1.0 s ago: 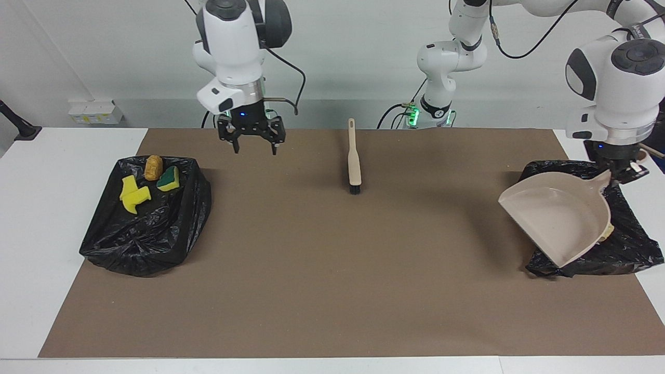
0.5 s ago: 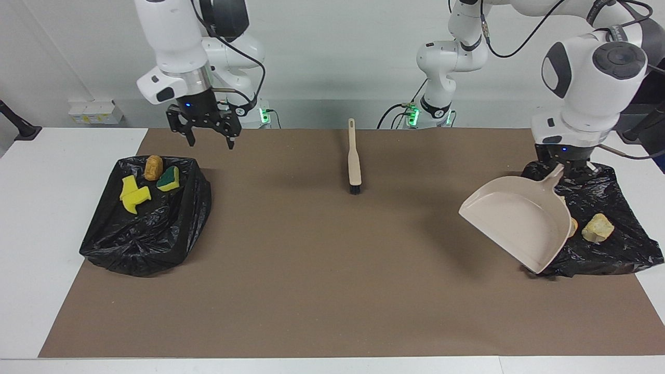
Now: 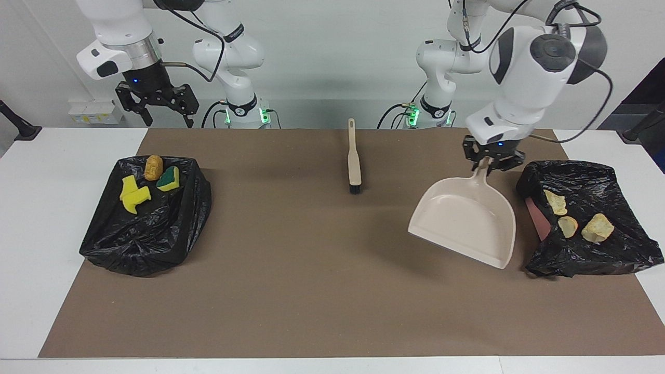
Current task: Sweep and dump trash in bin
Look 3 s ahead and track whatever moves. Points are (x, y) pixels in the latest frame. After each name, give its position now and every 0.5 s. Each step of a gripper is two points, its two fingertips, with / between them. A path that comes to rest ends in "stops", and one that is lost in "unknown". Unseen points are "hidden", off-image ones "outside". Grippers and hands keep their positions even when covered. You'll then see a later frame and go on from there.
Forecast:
beige dustpan: (464, 217) (410, 221) (380, 242) (368, 247) stops
robot's left gripper: (474, 169)/(485, 173) (413, 175)/(424, 177) (378, 202)/(388, 203) (363, 210)/(379, 210) (416, 217)/(447, 214) (492, 203)/(524, 202) (511, 160)/(544, 160)

